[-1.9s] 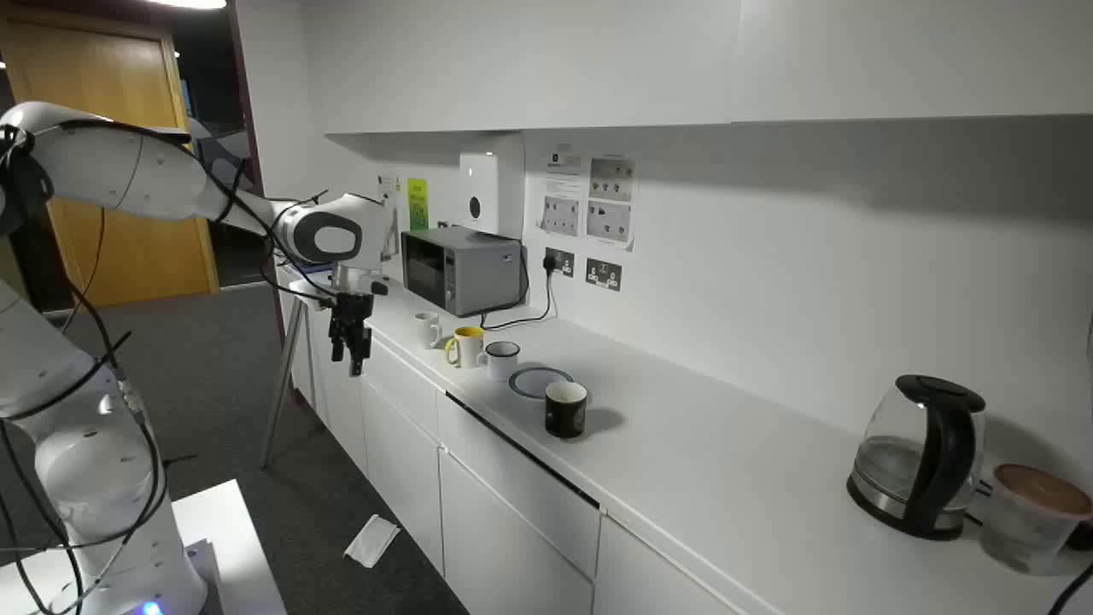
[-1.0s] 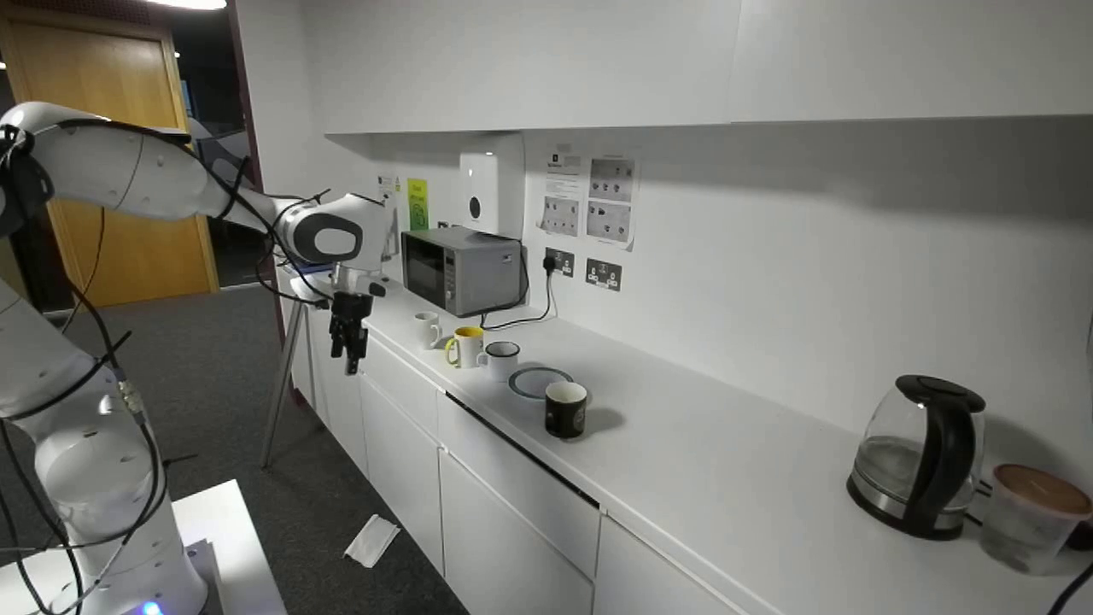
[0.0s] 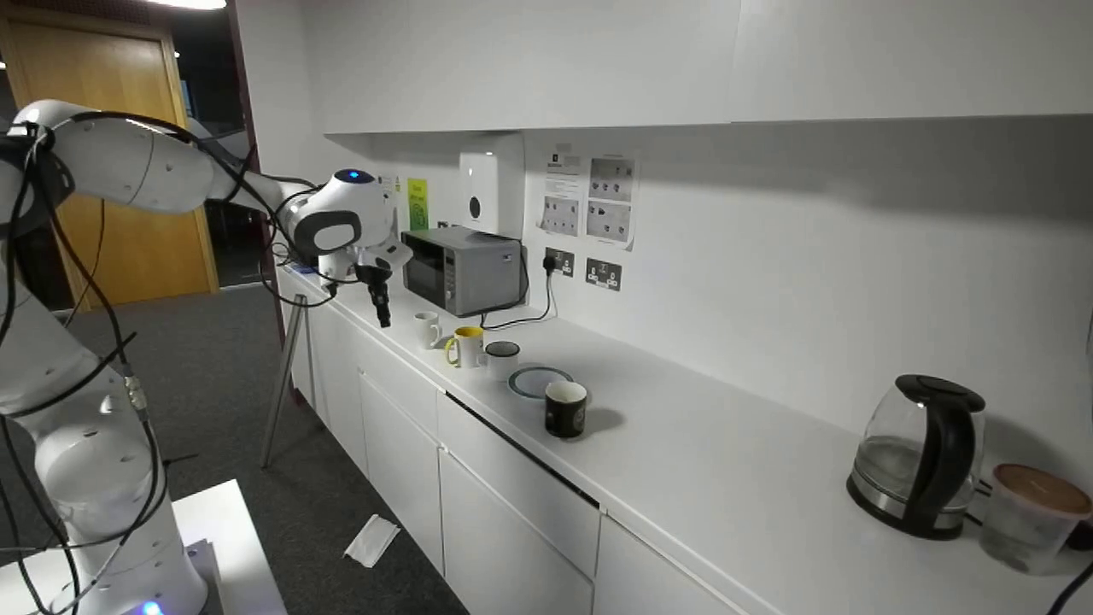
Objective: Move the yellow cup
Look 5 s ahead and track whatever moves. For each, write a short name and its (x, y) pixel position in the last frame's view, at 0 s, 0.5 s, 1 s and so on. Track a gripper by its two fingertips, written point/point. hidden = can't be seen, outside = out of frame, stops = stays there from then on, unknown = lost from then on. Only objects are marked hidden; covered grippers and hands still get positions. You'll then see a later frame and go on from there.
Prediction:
gripper: (388, 326)/(382, 303) (390, 312)/(381, 297) (396, 304)/(384, 294) (413, 302)/(401, 293) (412, 302)/(400, 293) (422, 299)/(408, 291) (455, 281)/(439, 277) (476, 285)/(462, 283) (484, 314)/(472, 309) (478, 333)/(466, 325) (474, 330)/(463, 321)

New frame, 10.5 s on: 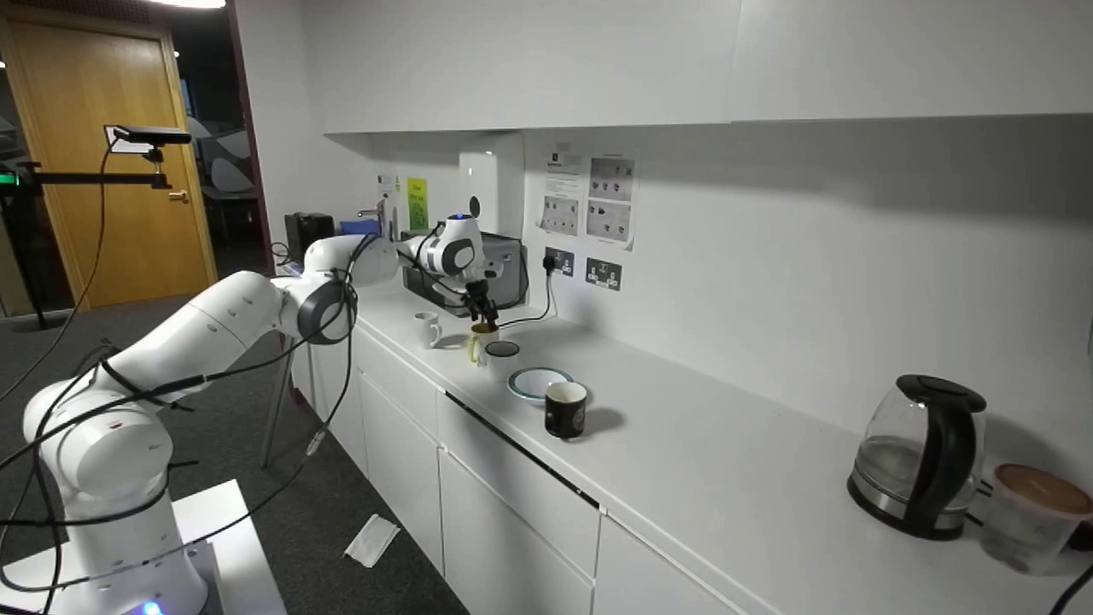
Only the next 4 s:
gripper: (493, 330)/(477, 321) (494, 328)/(477, 318) (489, 335)/(473, 326) (492, 336)/(476, 327) (503, 315)/(486, 307) (499, 311)/(482, 303) (481, 286)/(464, 278) (466, 267)/(448, 260) unknown

